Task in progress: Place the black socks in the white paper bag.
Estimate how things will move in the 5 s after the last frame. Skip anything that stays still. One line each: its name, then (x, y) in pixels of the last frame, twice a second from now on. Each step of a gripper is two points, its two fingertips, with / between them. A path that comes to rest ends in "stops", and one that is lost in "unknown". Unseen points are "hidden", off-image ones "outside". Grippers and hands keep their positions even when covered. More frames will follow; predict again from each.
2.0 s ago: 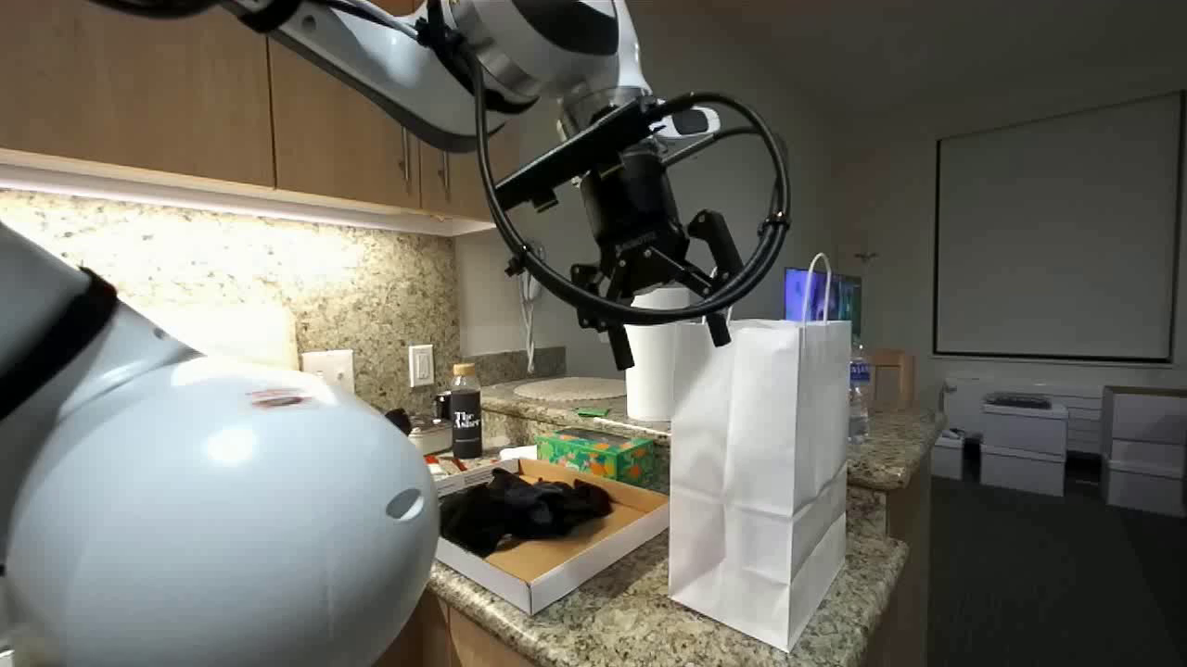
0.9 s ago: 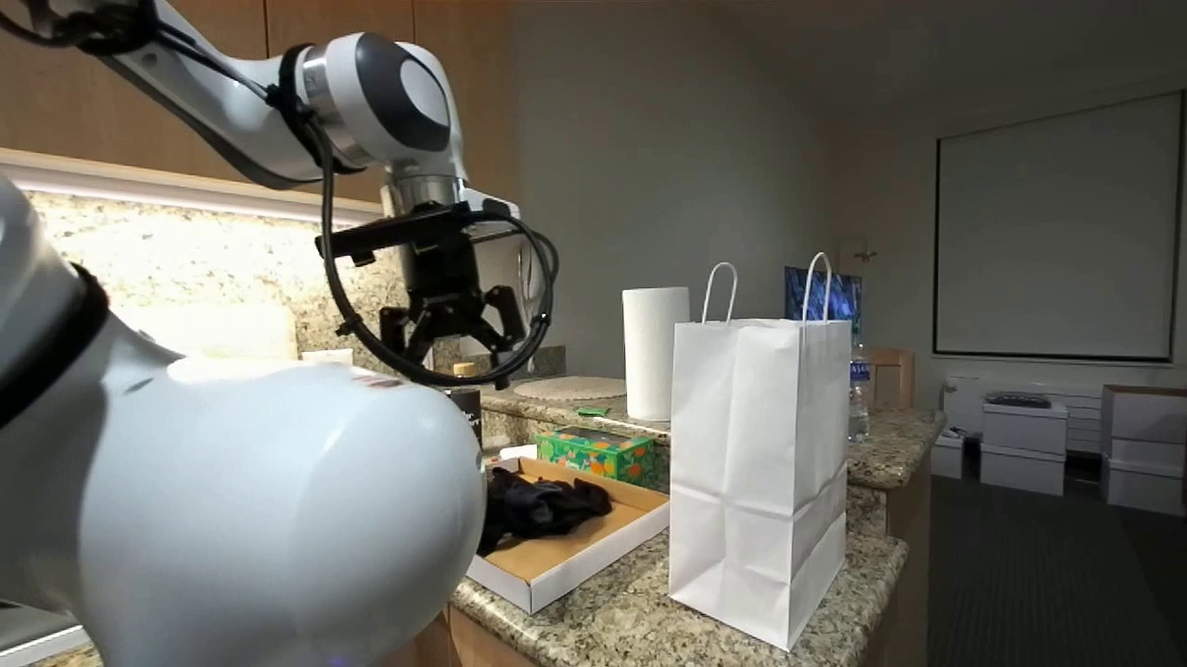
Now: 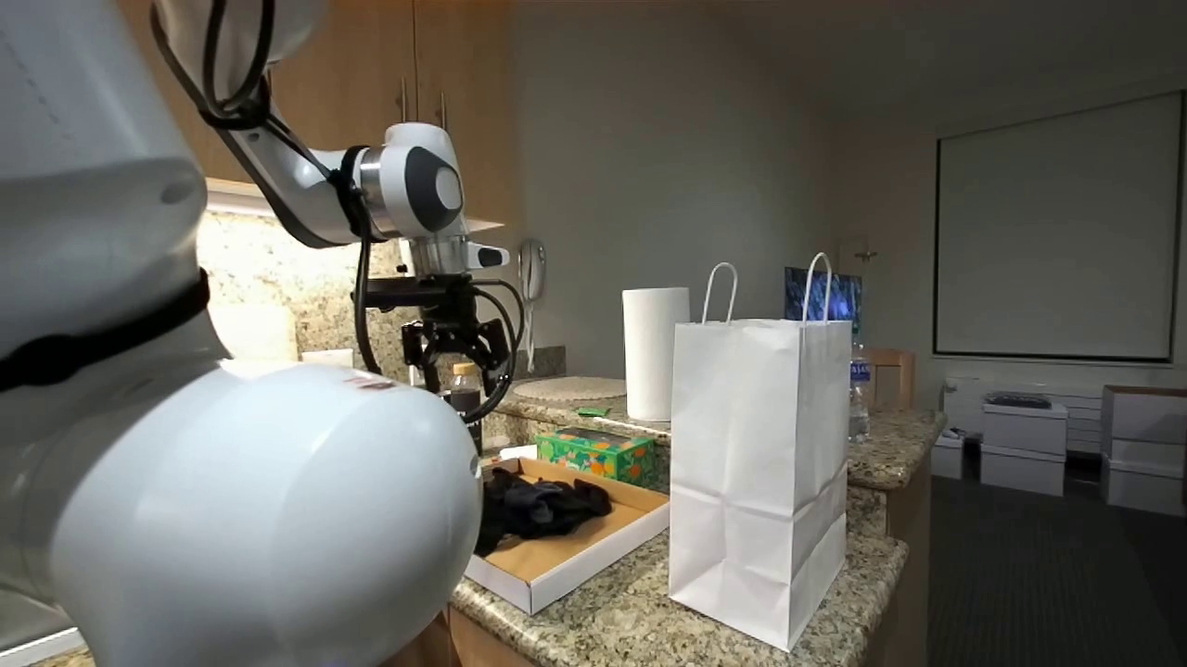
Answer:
black sock: (471, 519) (471, 519) (471, 519) (471, 519) hidden hidden hidden (484, 371) (526, 307) (573, 239) (623, 170)
gripper: (490, 394)/(437, 393) (497, 406)/(445, 405) (509, 455)/(460, 453) (486, 508)/(441, 502) (469, 528)/(446, 522) (451, 517)/(445, 515) (446, 467)/(440, 466) (478, 361)/(469, 362) (525, 283)/(516, 285) (556, 216)/(546, 218) (616, 151)/(606, 153)

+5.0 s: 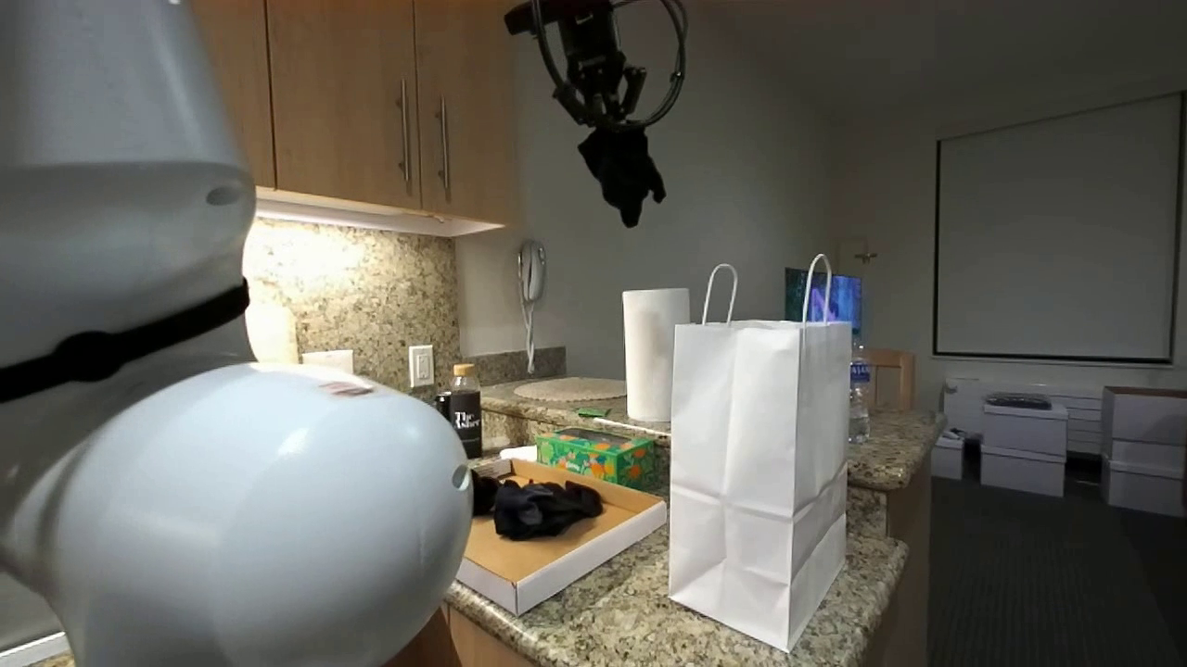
black sock: (623, 170) (704, 181) (747, 213) (758, 250) (757, 276) (755, 293) hidden hidden hidden hidden hidden
gripper: (616, 151)/(606, 153) (711, 158)/(700, 159) (744, 194)/(734, 194) (755, 229)/(744, 227) (754, 253)/(744, 252) (761, 259)/(739, 255) (771, 254)/(724, 246) (696, 202)/(642, 201) (567, 194)/(515, 198) (526, 286)/(477, 289) (519, 383)/(474, 382)

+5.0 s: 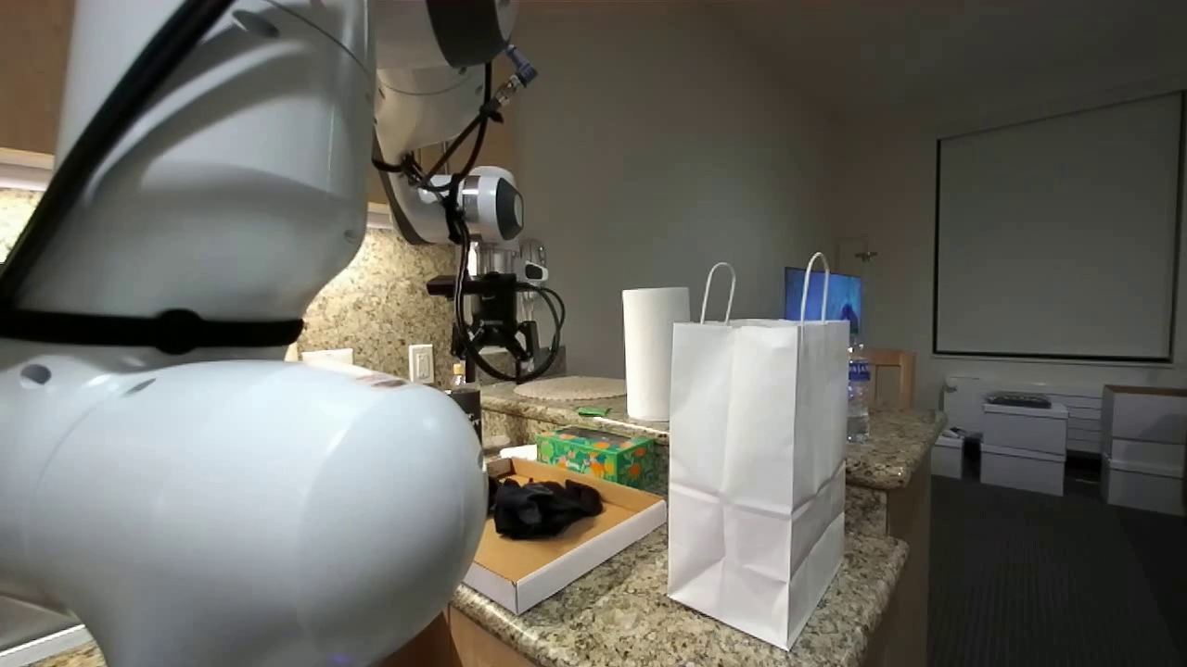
black sock: (529, 502) (529, 502) (529, 504) (530, 505) (532, 509) (520, 501) (502, 460) (496, 380) (501, 298) (549, 229) (612, 247)
black sock: (549, 510) (549, 510) (549, 510) (549, 511) (549, 513) (538, 512) (524, 511) stops
gripper: (519, 383)/(474, 382) (539, 436)/(496, 433) (562, 471)/(520, 467) (570, 497)/(526, 491) (557, 515)/(525, 510) (524, 501)/(515, 500) (493, 456)/(489, 456) (494, 367)/(490, 368) (500, 283)/(496, 284) (547, 211)/(543, 212) (642, 175)/(638, 177)

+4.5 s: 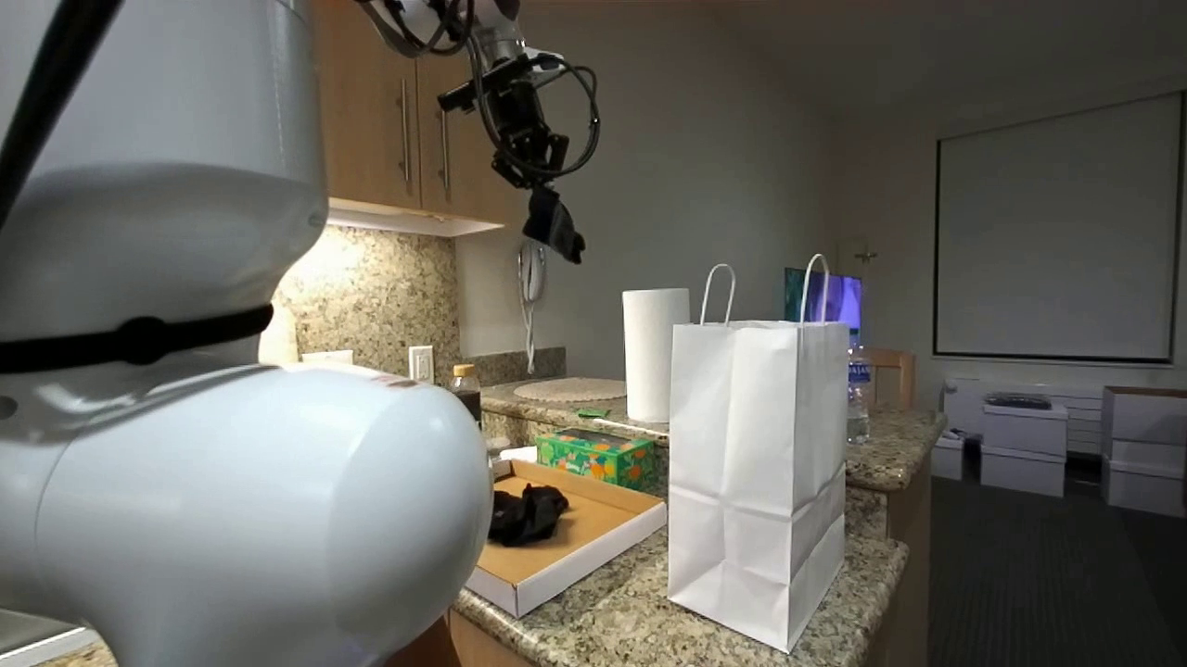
black sock: (553, 224) (616, 249) (679, 273) (738, 296) hidden hidden hidden hidden hidden hidden hidden
gripper: (552, 207)/(548, 208) (650, 175)/(645, 176) (730, 212)/(725, 213) (738, 274)/(732, 275) (753, 281)/(729, 280) (709, 201)/(659, 207) (550, 222)/(500, 229) (526, 342)/(483, 346) (542, 458)/(500, 452) (545, 517)/(505, 505) (541, 522)/(517, 515)

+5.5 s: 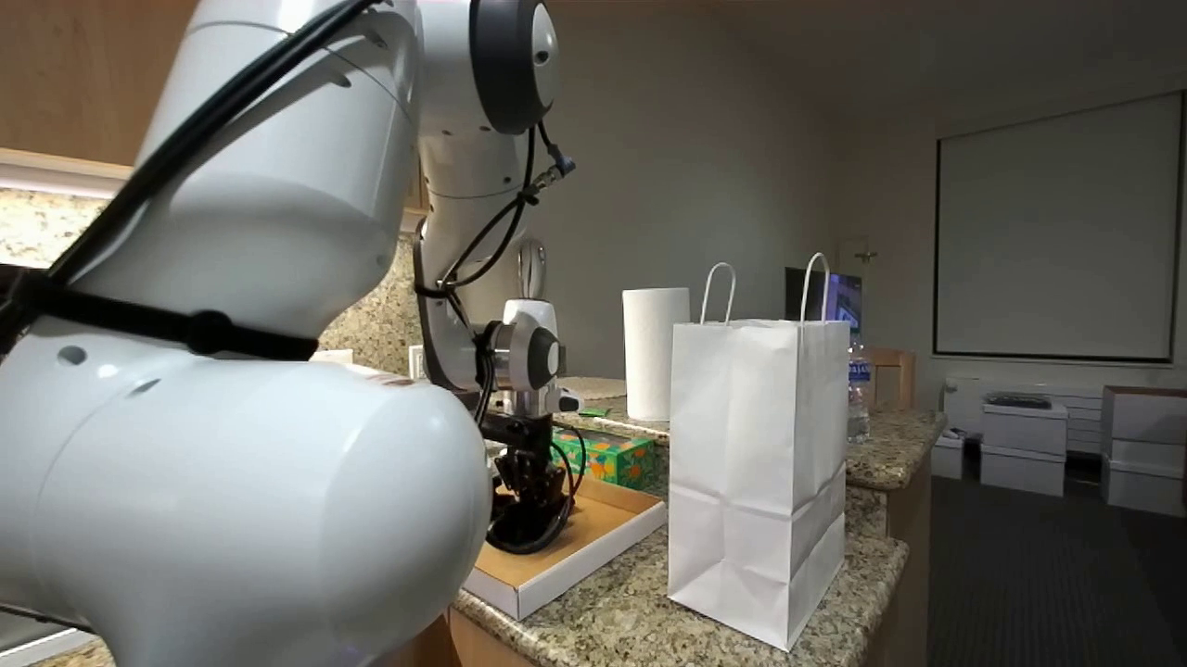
black sock: (525, 517) (547, 482) (581, 350) (643, 250) (716, 165) (784, 209) (775, 274) hidden hidden hidden hidden
gripper: (531, 519)/(526, 517) (545, 468)/(540, 467) (579, 333)/(574, 334) (627, 198)/(621, 200) (712, 136)/(706, 139) (783, 179)/(776, 182) (761, 258)/(754, 260) (754, 235)/(722, 246) (648, 152)/(599, 172) (528, 258)/(482, 265) (504, 396)/(463, 394)

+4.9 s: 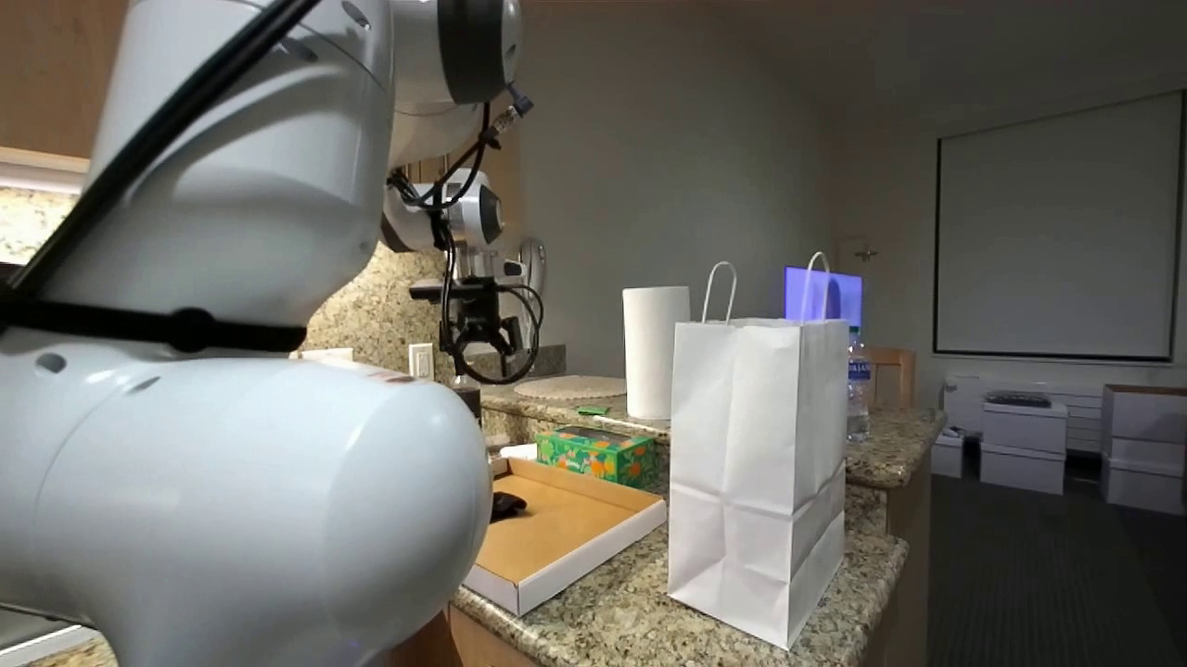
black sock: (488, 510) (488, 510) (488, 510) (491, 510) (501, 494) (527, 438) (573, 314) (644, 216) (726, 188) (745, 233) hidden
gripper: (506, 377)/(463, 376) (500, 482)/(466, 470) (506, 511)/(480, 491) (496, 525)/(479, 512) (499, 517)/(495, 514) (521, 453)/(518, 452) (563, 329)/(558, 330) (644, 202)/(639, 204) (735, 194)/(728, 196) (742, 247)/(736, 248) (757, 281)/(740, 284)

